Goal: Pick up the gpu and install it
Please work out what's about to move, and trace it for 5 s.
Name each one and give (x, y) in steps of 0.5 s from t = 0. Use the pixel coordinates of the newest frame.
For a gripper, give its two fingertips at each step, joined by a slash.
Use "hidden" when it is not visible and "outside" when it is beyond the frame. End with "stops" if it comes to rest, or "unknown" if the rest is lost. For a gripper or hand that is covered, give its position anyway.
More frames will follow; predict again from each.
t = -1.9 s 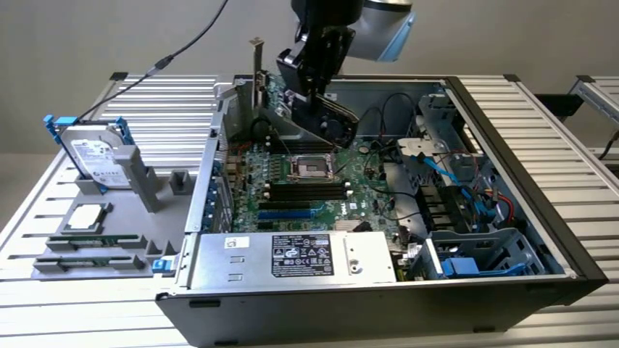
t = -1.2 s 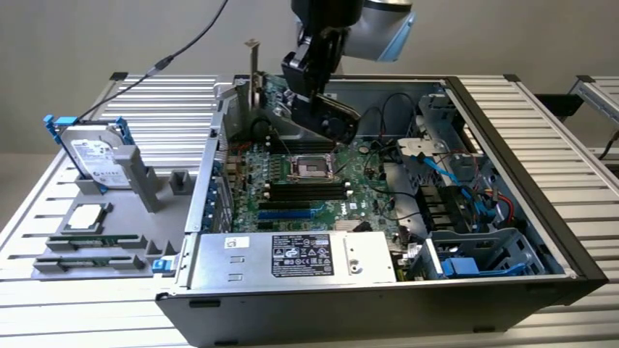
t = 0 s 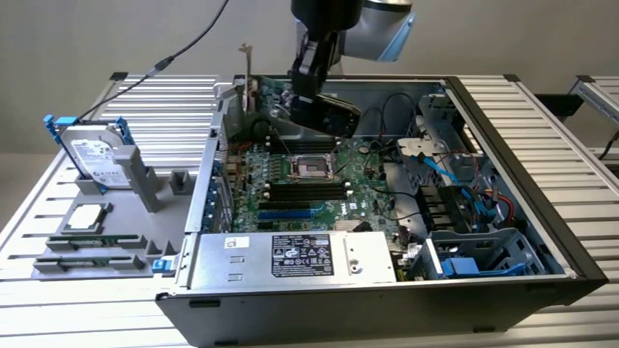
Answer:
graphics card with black cooler: (302, 108) (301, 109) (301, 109) (300, 110) (300, 111) (300, 112) (300, 114) (299, 117) (296, 122) (294, 129) (293, 133)
gripper: (309, 104)/(306, 111) (308, 104)/(306, 111) (307, 105)/(306, 112) (307, 106)/(307, 113) (307, 107)/(308, 115) (309, 108)/(310, 116) (309, 109)/(310, 117) (308, 112)/(309, 120) (306, 116)/(307, 124) (304, 122)/(305, 130) (302, 128)/(303, 136)

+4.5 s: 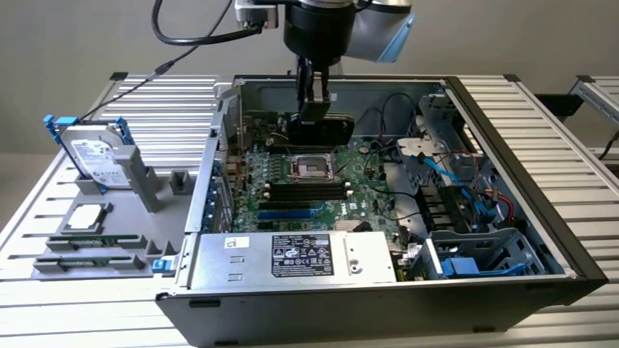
graphics card with black cooler: (294, 129) (293, 133) (292, 137) (292, 140) (292, 141) (292, 141) (291, 142) (289, 143) (288, 144) (287, 146) (286, 149)
gripper: (304, 122)/(305, 130) (302, 128)/(303, 136) (302, 132)/(303, 140) (301, 135)/(303, 143) (301, 135)/(303, 143) (301, 136)/(302, 143) (301, 136)/(302, 143) (299, 137)/(300, 145) (297, 139)/(298, 147) (296, 141)/(297, 149) (296, 144)/(296, 152)

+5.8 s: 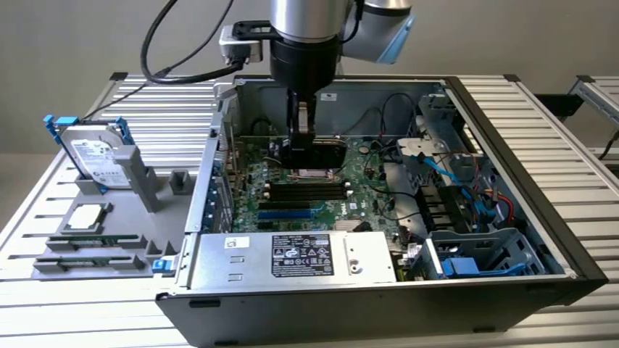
graphics card with black cooler: (285, 154) (285, 157) (284, 161) (284, 164) (283, 167) (283, 169) (283, 172) (282, 174) (281, 176) stops
gripper: (296, 148)/(297, 156) (296, 152)/(297, 160) (296, 155)/(297, 164) (296, 159)/(296, 167) (295, 161)/(296, 170) (295, 164)/(296, 172) (295, 166)/(295, 175) (294, 169)/(295, 177) (294, 171)/(294, 179) stops

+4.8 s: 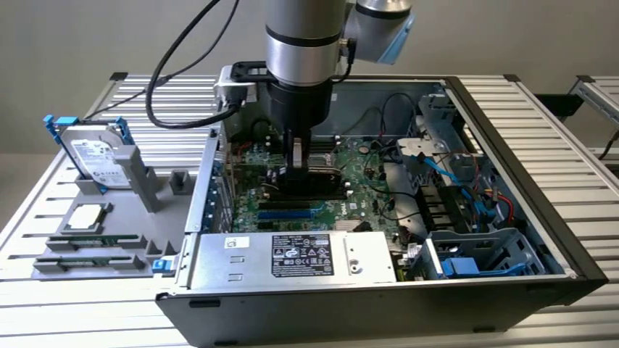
graphics card with black cooler: (280, 180) (280, 182) (279, 183) (278, 185) (278, 187) (278, 188) stops
gripper: (293, 175)/(293, 183) (292, 177)/(292, 185) (291, 178)/(291, 187) (291, 180)/(291, 188) (291, 181)/(291, 190) (291, 183)/(291, 191) stops

